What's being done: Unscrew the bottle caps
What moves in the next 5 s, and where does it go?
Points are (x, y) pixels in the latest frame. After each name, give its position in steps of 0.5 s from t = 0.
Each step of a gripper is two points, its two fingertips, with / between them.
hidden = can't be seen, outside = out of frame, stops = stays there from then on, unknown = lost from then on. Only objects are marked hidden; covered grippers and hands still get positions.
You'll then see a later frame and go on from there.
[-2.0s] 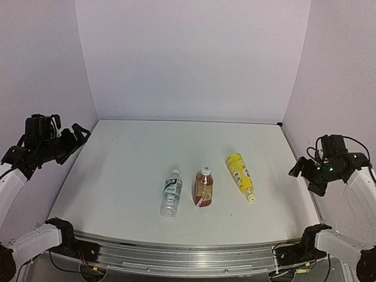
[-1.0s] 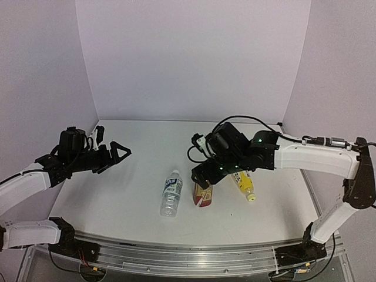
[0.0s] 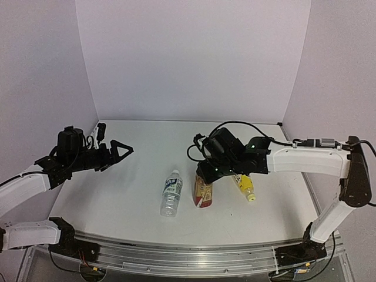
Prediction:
amber tea bottle with red and gold label: (203, 189) (205, 182) (199, 191) (201, 189) (200, 189) (189, 188) (186, 187) (187, 183) (188, 184) (177, 200) (179, 204)
white tea bottle cap: (206, 170) (218, 158) (215, 164) (219, 161) (219, 161) (209, 166) (207, 165) (207, 161) (207, 160) (195, 171) (192, 171)
robot's left gripper: (119, 158)/(132, 150) (172, 166)/(182, 177) (193, 176)/(207, 197) (197, 181)/(208, 198) (201, 185)/(207, 195) (183, 184)/(190, 195) (183, 181)/(191, 193) (185, 179)/(193, 191) (186, 180)/(194, 191) (181, 196)/(186, 205) (187, 202)/(188, 213)
robot's right gripper: (199, 172)/(205, 169) (211, 158)/(218, 158) (207, 166)/(213, 167) (208, 163)/(214, 165) (208, 161)/(219, 165) (214, 162)/(233, 166) (203, 160)/(215, 165) (203, 157)/(211, 160) (203, 157)/(209, 159) (190, 167)/(193, 166) (189, 172)/(186, 169)

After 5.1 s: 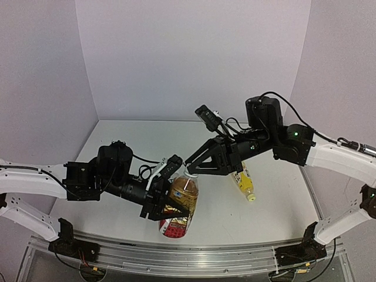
amber tea bottle with red and gold label: (179, 204) (181, 168) (179, 185) (180, 187) (179, 188) (176, 192) (174, 201) (175, 196) (178, 181) (182, 176) (181, 178)
white tea bottle cap: (191, 172) (192, 139) (200, 163) (200, 165) (200, 165) (198, 167) (197, 174) (197, 170) (198, 157) (202, 158) (202, 159)
robot's left gripper: (187, 200)/(188, 211) (180, 166)/(189, 176) (178, 181)/(185, 192) (179, 182)/(186, 193) (179, 182)/(186, 193) (176, 186)/(182, 197) (179, 200)/(179, 212) (180, 189)/(181, 202) (175, 173)/(182, 184) stops
robot's right gripper: (189, 171)/(187, 167) (205, 157)/(219, 155) (205, 152)/(224, 159) (198, 159)/(214, 166) (198, 161)/(203, 164) (196, 163)/(200, 163) (200, 179)/(199, 176) (200, 184)/(202, 170) (209, 150)/(226, 151) (200, 147)/(215, 153) (200, 156)/(206, 159)

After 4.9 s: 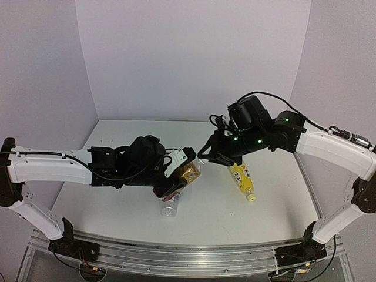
amber tea bottle with red and gold label: (182, 178) (181, 181) (179, 199) (180, 196) (184, 177) (183, 175) (183, 175) (183, 175) (183, 178) (183, 200) (180, 191)
white tea bottle cap: (202, 159) (201, 160) (202, 176) (204, 172) (204, 154) (204, 156) (204, 156) (204, 156) (204, 159) (208, 179) (219, 170)
robot's left gripper: (178, 173)/(185, 184) (179, 177)/(185, 188) (183, 198)/(185, 209) (186, 195)/(187, 207) (182, 170)/(188, 181) (180, 170)/(186, 181) (179, 170)/(186, 181) (180, 170)/(186, 181) (180, 172)/(187, 183) (187, 197)/(189, 208) (186, 194)/(187, 206)
robot's right gripper: (199, 155)/(206, 159) (199, 158)/(204, 160) (204, 180)/(205, 177) (205, 188)/(204, 178) (208, 156)/(224, 152) (203, 144)/(221, 149) (199, 150)/(212, 157) (201, 152)/(209, 156) (202, 155)/(206, 157) (213, 181)/(212, 178) (217, 169)/(219, 166)

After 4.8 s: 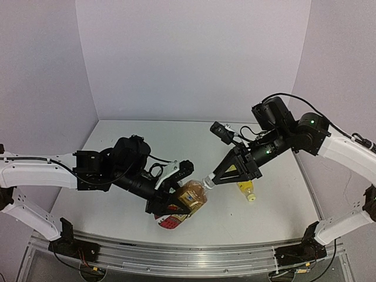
amber tea bottle with red and gold label: (183, 203) (176, 172) (152, 146) (142, 145) (144, 151) (159, 173) (169, 181) (171, 179) (172, 177) (202, 169) (247, 158)
white tea bottle cap: (210, 181) (232, 154) (226, 190) (216, 208) (212, 210) stops
robot's left gripper: (188, 199)/(189, 210) (172, 161)/(179, 170) (147, 142)/(159, 145) (136, 142)/(147, 144) (141, 148)/(151, 151) (166, 172)/(170, 180) (175, 180)/(176, 190) (178, 177)/(179, 186) (178, 174)/(180, 186) (155, 159)/(167, 172) (150, 168)/(172, 176)
robot's right gripper: (214, 180)/(214, 177) (232, 154)/(236, 153) (225, 194)/(229, 192) (218, 209)/(222, 206) (202, 216)/(218, 204) (199, 203)/(206, 184) (180, 183)/(184, 164) (164, 173)/(169, 161) (163, 164)/(165, 158) (203, 148)/(213, 146) (268, 129)/(279, 129)

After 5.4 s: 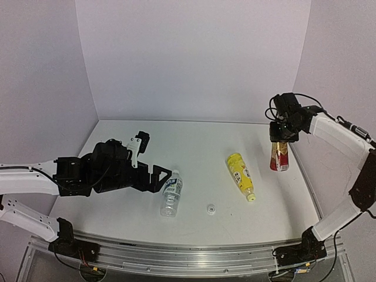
amber tea bottle with red and gold label: (280, 149) (272, 159) (266, 168) (264, 169) stops
robot's left gripper: (147, 168)/(170, 174) (144, 170)/(168, 175) (143, 174)/(167, 177) (144, 178)/(169, 179) (151, 187)/(177, 189) (161, 189)/(185, 193) (160, 191)/(177, 195) (162, 180)/(176, 184) (172, 179)/(177, 191) (174, 184)/(177, 196) (175, 183)/(179, 194)
robot's right gripper: (273, 137)/(283, 137) (261, 157)/(270, 157) (257, 161)/(268, 161) (253, 156)/(271, 156) (269, 145)/(289, 150) (277, 160)/(297, 169) (277, 162)/(296, 172) (265, 156)/(280, 168) (207, 172)/(219, 172) (188, 162)/(197, 160) (191, 160)/(194, 159)

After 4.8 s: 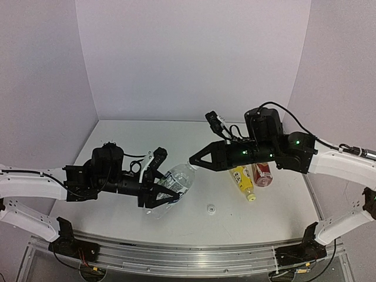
clear water bottle: (171, 190) (170, 195) (168, 201) (167, 183) (167, 182) (167, 182) (167, 182) (162, 205) (163, 183) (165, 177) (167, 176)
robot's left gripper: (174, 184)/(178, 195) (178, 193)/(176, 204) (177, 195)/(174, 207) (170, 179)/(175, 190) (169, 177)/(175, 189) (169, 177)/(175, 189) (169, 176)/(175, 188) (171, 199)/(166, 212) (169, 179)/(170, 191) (169, 169)/(176, 180) (170, 170)/(177, 181)
robot's right gripper: (191, 161)/(195, 160) (192, 170)/(193, 167) (194, 189)/(193, 174) (199, 154)/(215, 151) (189, 158)/(202, 161) (188, 157)/(197, 160) (190, 158)/(195, 159) (197, 184)/(196, 181) (199, 193)/(201, 179) (188, 145)/(207, 147) (184, 147)/(197, 152)

